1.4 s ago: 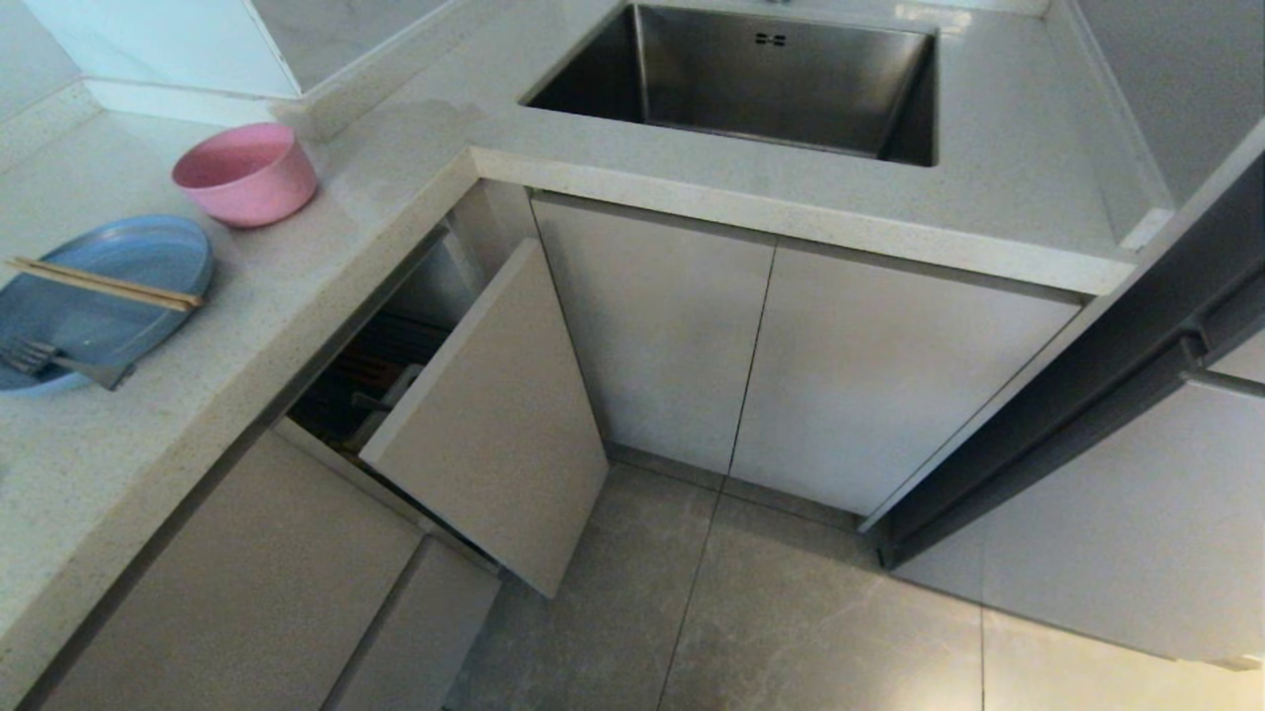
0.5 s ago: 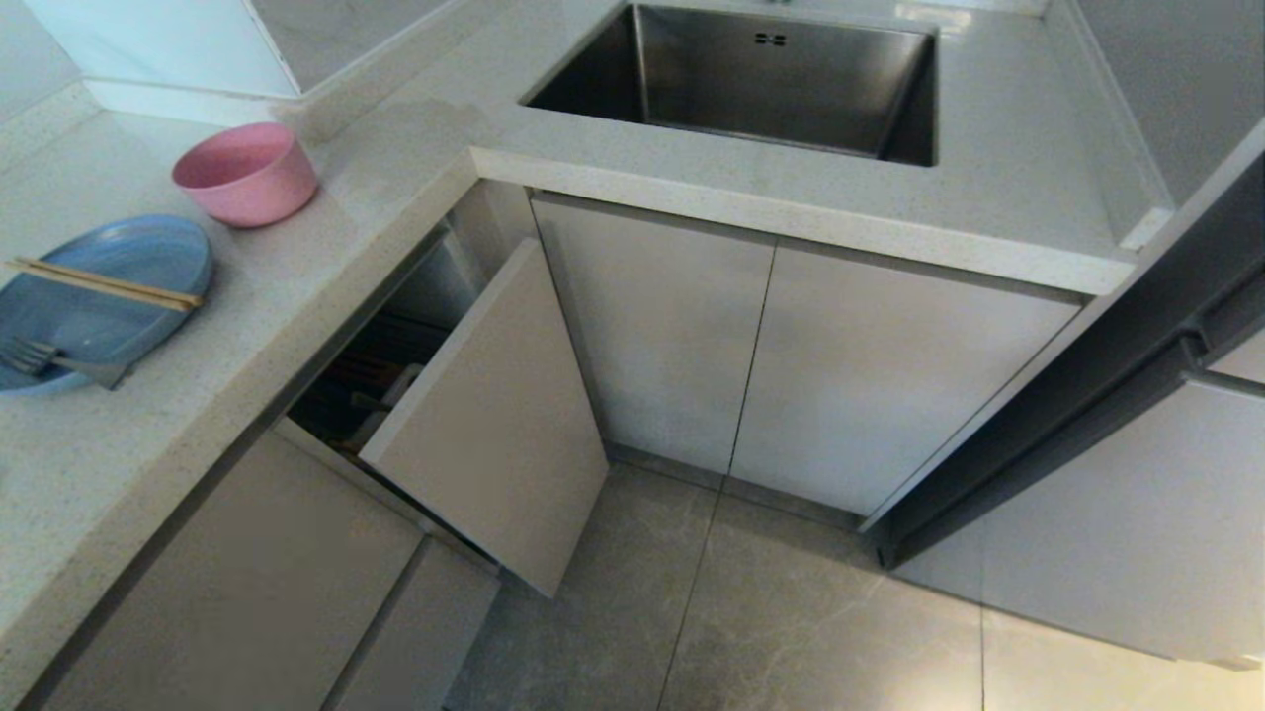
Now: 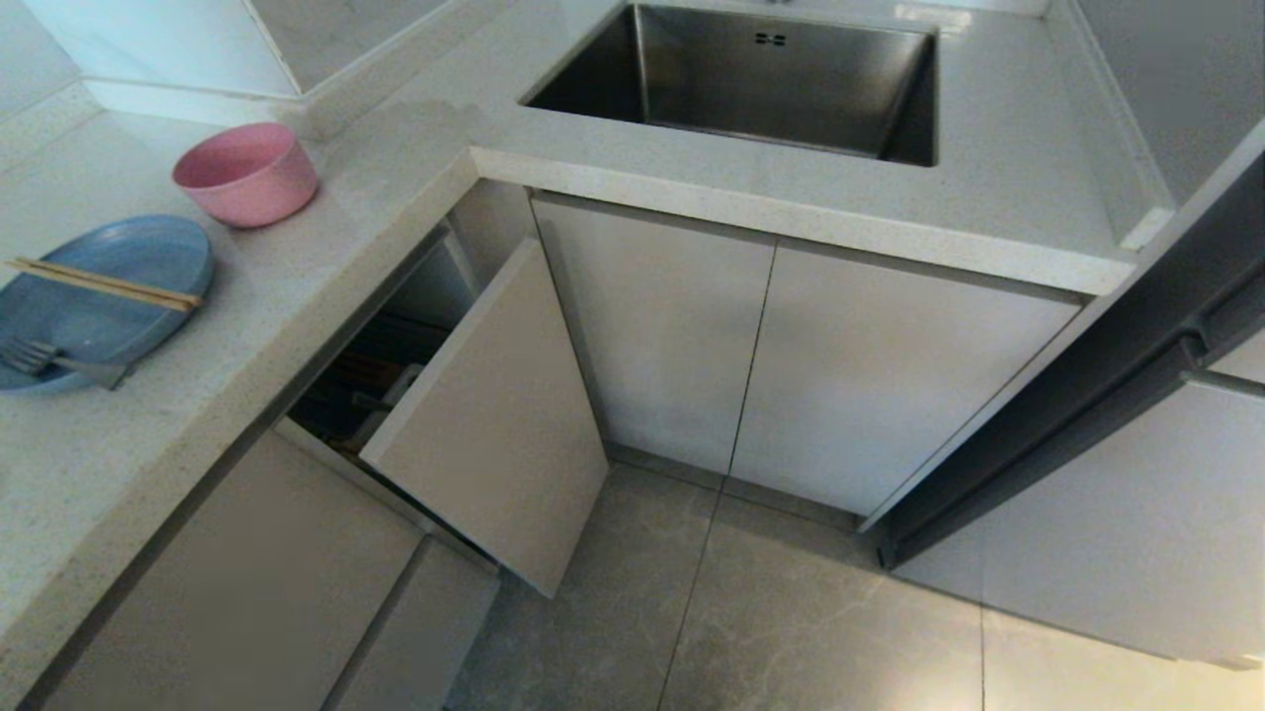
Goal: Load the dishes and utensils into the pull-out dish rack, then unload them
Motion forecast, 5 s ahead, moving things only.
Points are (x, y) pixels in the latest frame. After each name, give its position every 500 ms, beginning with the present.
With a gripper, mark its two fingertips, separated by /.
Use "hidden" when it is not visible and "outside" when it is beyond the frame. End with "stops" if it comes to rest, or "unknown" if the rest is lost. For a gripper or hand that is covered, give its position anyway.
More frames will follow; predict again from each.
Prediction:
robot's left gripper: outside outside (198, 419)/(200, 419) (270, 417)/(272, 418) (298, 420)/(301, 421) (300, 420)/(334, 432) (309, 425)/(382, 451) (328, 420)/(412, 449) (347, 431)/(432, 459) (357, 434)/(429, 458) (392, 447)/(400, 450)

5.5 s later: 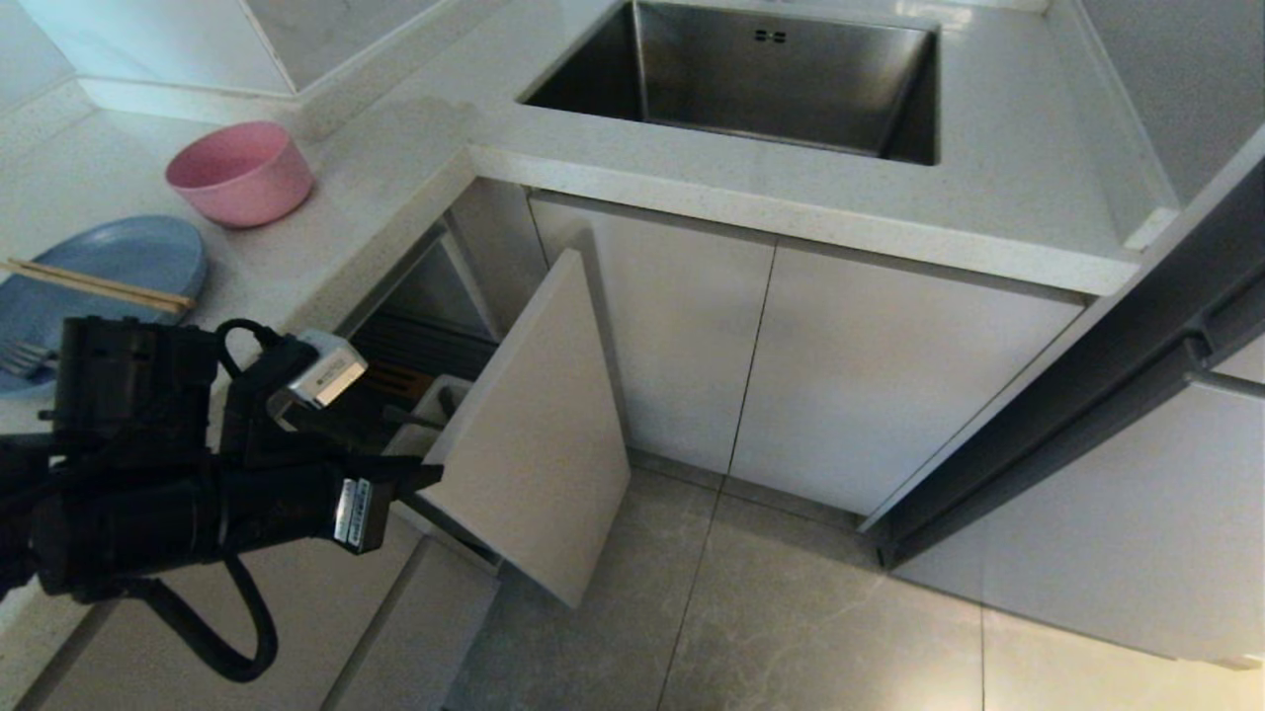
pull-out dish rack drawer: (474, 425) (489, 432) (528, 446) (558, 459) stops
robot's left gripper: (426, 482)/(433, 486) (453, 500)/(460, 505) (526, 531)/(527, 533) (553, 532)/(554, 534) (514, 498)/(516, 499) (404, 411)/(407, 412) (161, 246)/(164, 247) (17, 158)/(21, 158) (120, 133)/(123, 133) (182, 155)/(185, 155) (180, 144)/(246, 152)

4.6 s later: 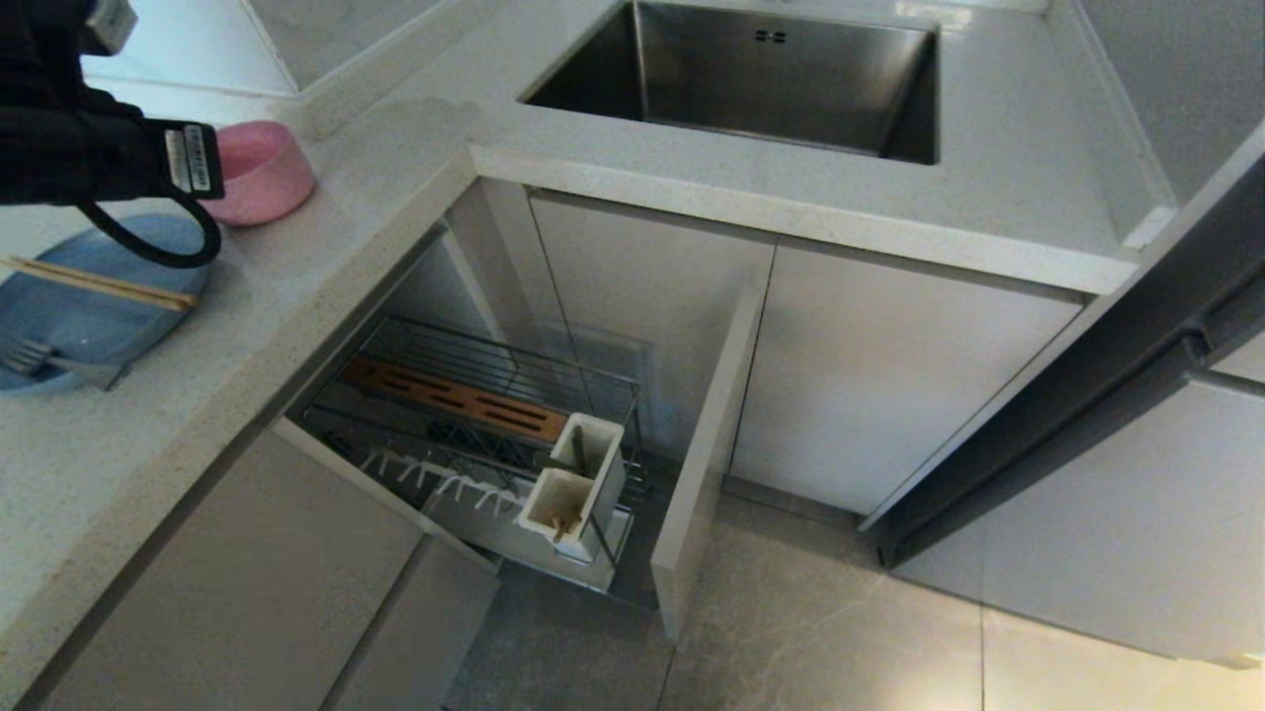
pink bowl: (245, 174) (245, 174) (245, 174) (245, 174) (245, 174) (207, 159) (205, 155) (209, 152) (208, 153) (204, 154) (195, 155)
blue plate: (89, 304) (89, 304) (89, 304) (89, 304) (89, 304) (68, 323) stops
wooden chopsticks: (103, 284) (103, 284) (103, 284) (103, 284) (103, 284) (85, 296) stops
robot's left gripper: (191, 162)/(194, 162) (181, 144)/(258, 153) (188, 162)/(295, 175) (194, 160)/(311, 173) (227, 164)/(290, 171) (254, 160)/(257, 160) (244, 148)/(247, 148) (157, 116)/(224, 123) (141, 136)/(245, 147) (157, 154)/(270, 166) (173, 159)/(279, 171)

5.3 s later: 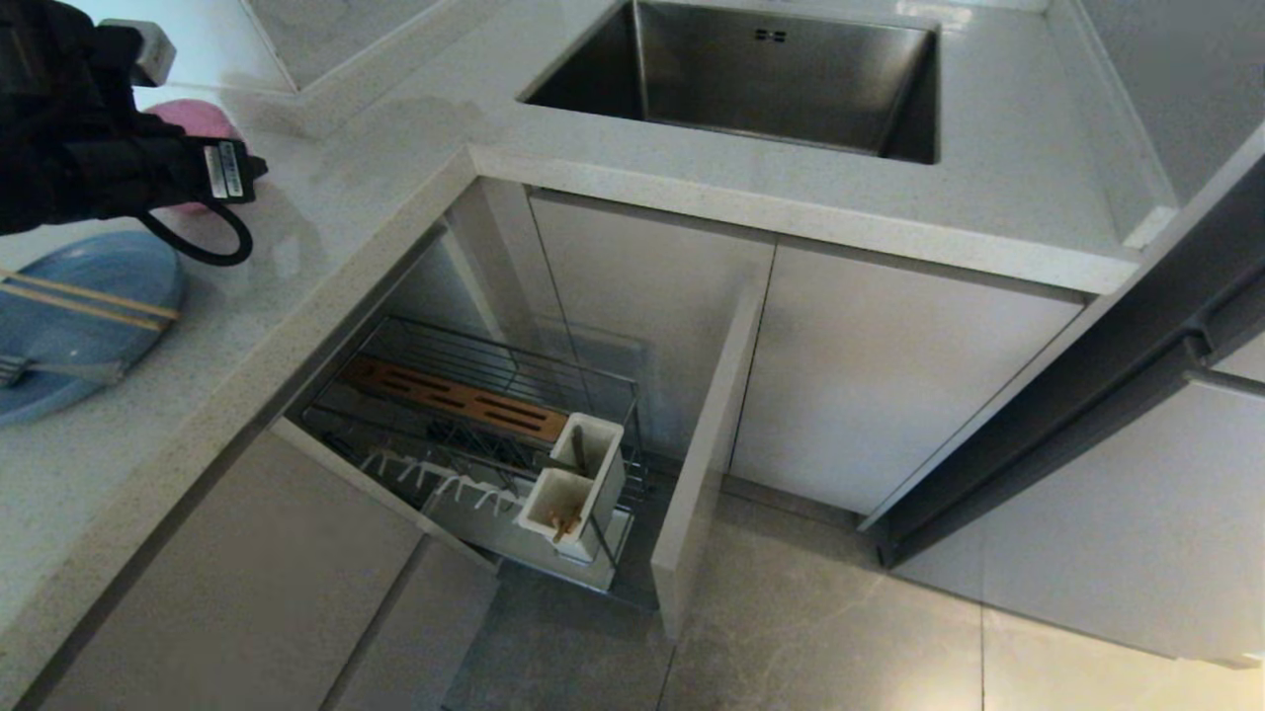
pink bowl: (184, 156) (153, 103) (123, 50) (95, 3) (115, 69) (204, 224) (300, 310) (377, 343) (457, 298) (502, 273) (515, 300)
robot's left gripper: (200, 163)/(257, 169) (224, 161)/(226, 161) (187, 68)/(190, 68) outside outside (197, 118)/(199, 116) (310, 235)/(312, 233) (397, 258)/(399, 256) (468, 214)/(470, 212) (494, 208)/(495, 206) (498, 232)/(499, 230)

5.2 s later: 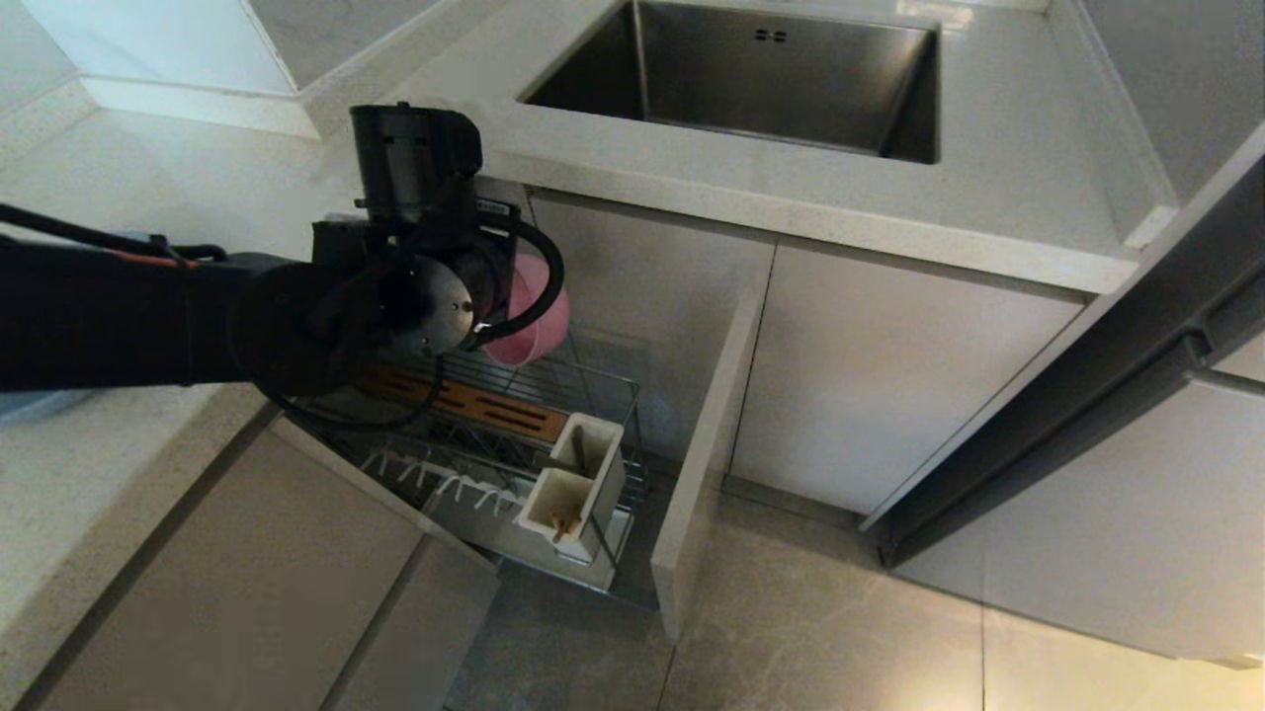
pink bowl: (520, 314) (522, 340) (525, 365) (528, 375) (533, 374) (537, 373) (550, 367) (545, 354) (544, 357) stops
robot's left gripper: (500, 251)/(500, 249) (496, 285)/(497, 283) (505, 319)/(505, 317) (508, 323)/(508, 322) (512, 317)/(512, 315) (518, 326)/(518, 324) (534, 324)/(534, 322) (530, 309)/(530, 307) (528, 316)/(528, 314) (532, 322)/(532, 320) (538, 323)/(538, 321)

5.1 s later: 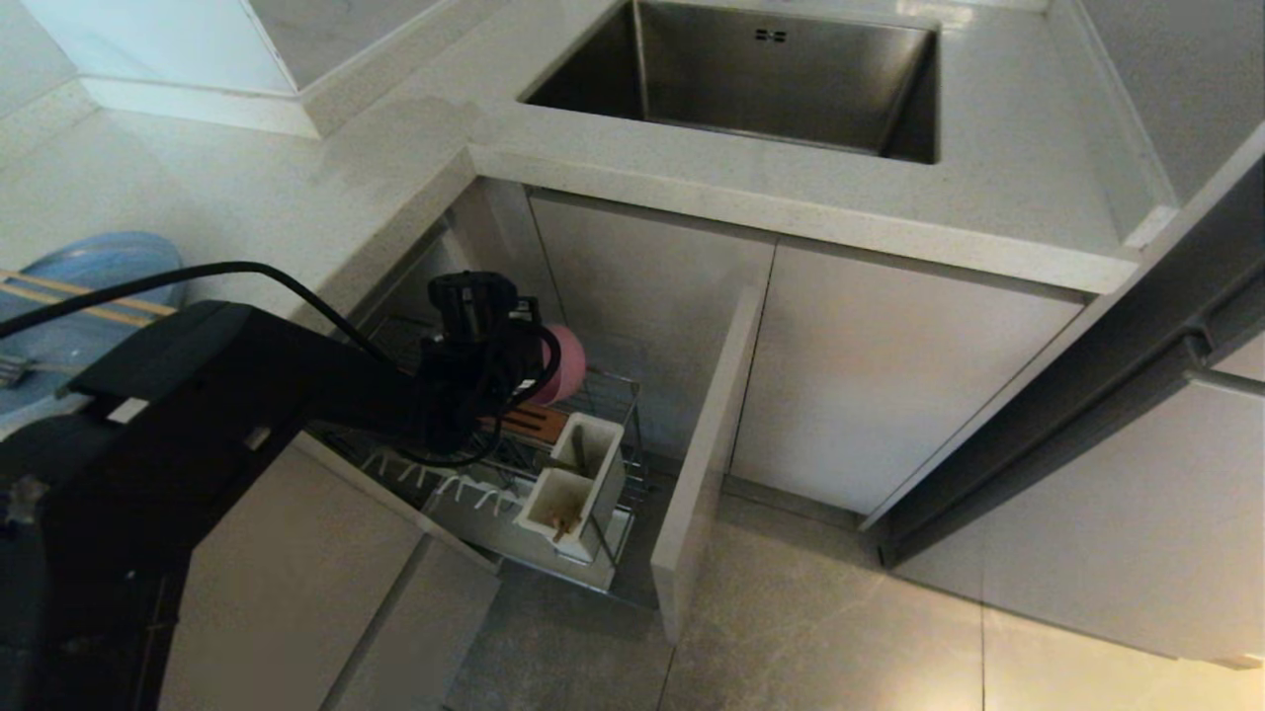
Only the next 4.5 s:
pink bowl: (546, 365) (545, 356) (551, 337) (553, 341) (557, 348) (553, 348) (544, 360) (539, 362) stops
robot's left gripper: (538, 323)/(538, 322) (537, 314)/(537, 313) (538, 299)/(537, 297) (535, 311)/(534, 309) (532, 318)/(532, 316) (526, 321)/(526, 319) (518, 331)/(518, 329) (515, 330)/(515, 328) (515, 328)/(515, 327) (514, 349)/(513, 307)

